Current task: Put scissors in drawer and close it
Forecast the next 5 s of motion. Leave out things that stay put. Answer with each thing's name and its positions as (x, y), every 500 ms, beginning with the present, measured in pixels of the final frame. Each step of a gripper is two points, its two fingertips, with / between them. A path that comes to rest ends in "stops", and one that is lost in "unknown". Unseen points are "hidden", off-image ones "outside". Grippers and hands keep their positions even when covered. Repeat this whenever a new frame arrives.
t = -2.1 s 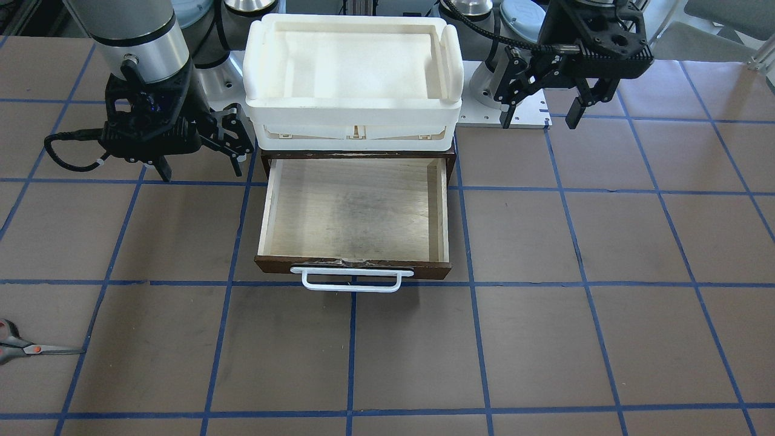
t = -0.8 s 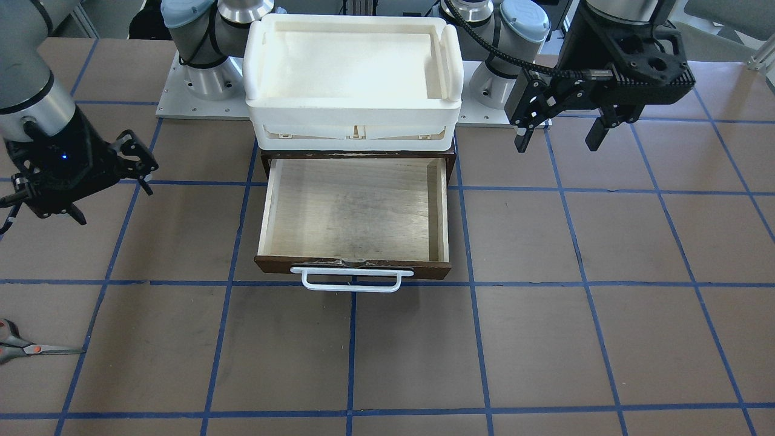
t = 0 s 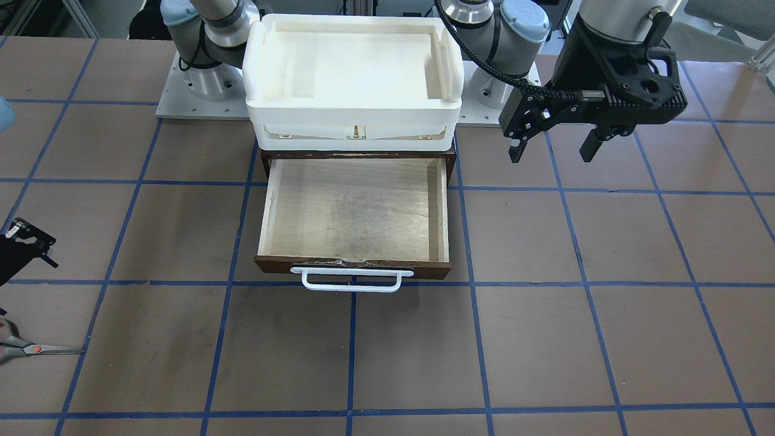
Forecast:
scissors with orange-grey handles: (18, 346) (18, 346) (18, 346) (18, 346) (18, 346) (18, 346) (17, 346) (10, 341) (9, 333) (34, 312) (123, 265)
robot's left gripper: (582, 154)/(515, 157) (578, 145)/(511, 147) (575, 138)/(510, 140) (574, 137)/(509, 139) stops
robot's right gripper: (78, 254)/(39, 295) (59, 283)/(31, 330) (48, 300)/(31, 347) (56, 306)/(44, 351) (61, 304)/(51, 346) (64, 305)/(55, 341) (67, 312)/(61, 336) (62, 316)/(58, 333) (47, 309)/(40, 327) (67, 295)/(58, 315) (145, 254)/(138, 275)

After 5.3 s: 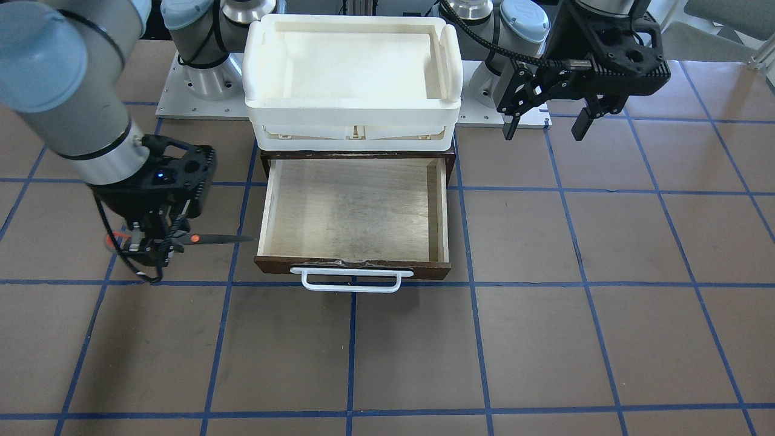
scissors with orange-grey handles: (172, 239) (238, 221) (305, 203) (331, 202) (339, 205) (345, 208) stops
robot's left gripper: (575, 132)/(509, 134) (575, 132)/(509, 134) (575, 132)/(509, 134) (577, 129)/(511, 131) (579, 127)/(512, 130) (579, 123)/(512, 126) (580, 122)/(513, 124) (569, 125)/(506, 128) (541, 159)/(481, 163) (477, 232)/(419, 234) (421, 293)/(366, 296)
robot's right gripper: (199, 226)/(194, 246) (286, 192)/(282, 210) (331, 183)/(327, 199) (347, 184)/(343, 200) (355, 187)/(352, 203) (361, 187)/(359, 203) (363, 186)/(361, 202) (364, 175)/(358, 207) (327, 163)/(310, 210) (277, 129)/(238, 172) (260, 126)/(202, 150)

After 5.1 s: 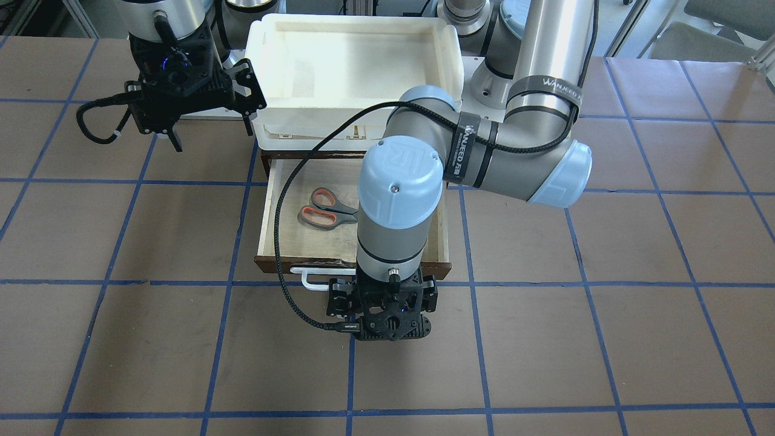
scissors with orange-grey handles: (345, 213) (345, 213) (345, 213) (345, 213) (345, 211) (346, 204) (346, 198) (346, 194) hidden hidden hidden
wooden drawer with white handle: (354, 218) (354, 218) (354, 218) (354, 218) (354, 216) (354, 210) (355, 204) (356, 195) (357, 180) (358, 169) (358, 158)
robot's left gripper: (412, 305)/(358, 308) (394, 328)/(342, 330) (388, 326)/(340, 326) (390, 311)/(345, 310) (382, 302)/(338, 303) (380, 290)/(337, 292) (374, 278)/(331, 281) (375, 260)/(331, 263) (375, 231)/(331, 234) (383, 197)/(338, 201) (384, 176)/(340, 178)
robot's right gripper: (252, 129)/(191, 146) (246, 124)/(182, 131) (246, 124)/(183, 130) (231, 130)/(168, 134) stops

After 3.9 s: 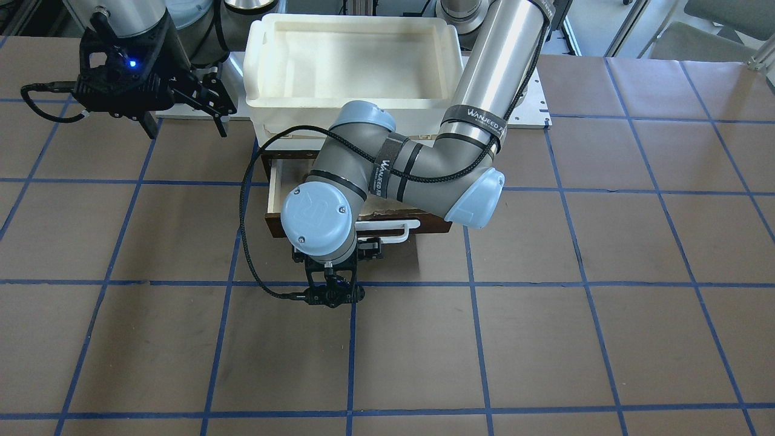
wooden drawer with white handle: (357, 183) (358, 172) (358, 161) stops
robot's left gripper: (375, 239)/(330, 242) (381, 202)/(336, 206) (383, 179)/(340, 182) (385, 178)/(341, 181) (384, 202)/(340, 204) (394, 190)/(343, 191) (408, 133)/(352, 132) (442, 111)/(384, 112) (500, 101)/(438, 98) (562, 101)/(498, 95) (620, 113)/(550, 111)

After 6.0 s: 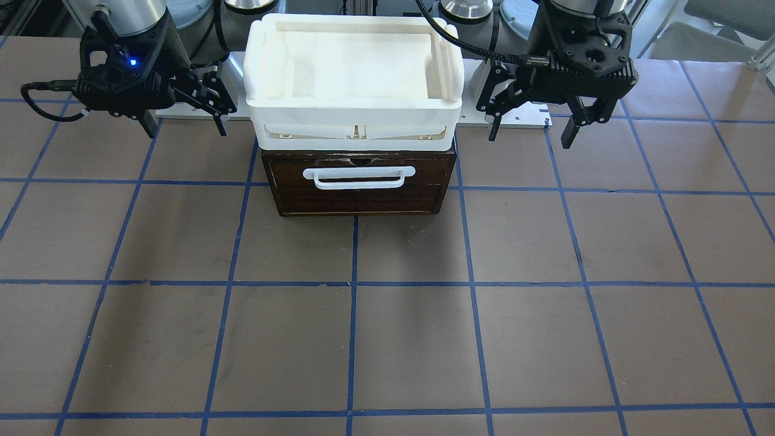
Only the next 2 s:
robot's left gripper: (564, 140)/(495, 135) (566, 134)/(499, 128) (561, 123)/(497, 121) stops

